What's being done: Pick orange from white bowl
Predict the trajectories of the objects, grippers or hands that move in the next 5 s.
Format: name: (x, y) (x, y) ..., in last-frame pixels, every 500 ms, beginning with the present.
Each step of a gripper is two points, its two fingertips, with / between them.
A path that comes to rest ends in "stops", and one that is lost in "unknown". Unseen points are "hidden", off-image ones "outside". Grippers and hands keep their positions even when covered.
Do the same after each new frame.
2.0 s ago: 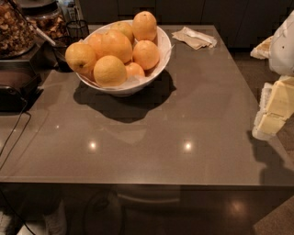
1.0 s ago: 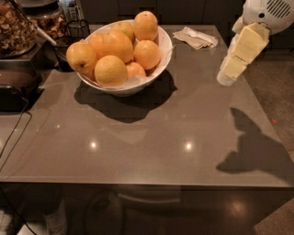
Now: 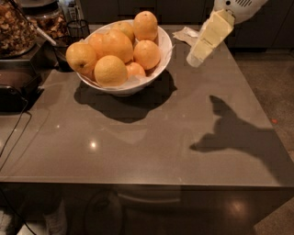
robot gripper: (192, 63)/(202, 27) (171, 56)/(179, 28) (160, 54)/(167, 28) (143, 48)/(151, 26) (128, 44)/(139, 24) (118, 41)/(131, 22) (116, 41)/(132, 19) (114, 44)/(135, 21) (114, 47)/(134, 25) (114, 49)/(131, 31) (110, 52)/(128, 34)

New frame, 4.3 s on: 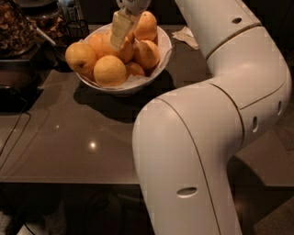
large orange: (117, 47) (117, 47) (117, 47) (117, 47) (117, 47) (117, 47) (118, 47) (116, 45) (115, 33) (113, 33) (115, 31)
robot gripper: (115, 48)/(132, 30) (111, 51)/(129, 33) (109, 52)/(127, 35) (107, 53)/(125, 36) (106, 54)/(124, 37) (107, 54)/(122, 39) (109, 55)/(122, 39) (107, 53)/(121, 38) (106, 42)/(121, 27) (105, 43)/(119, 26) (107, 42)/(121, 25)

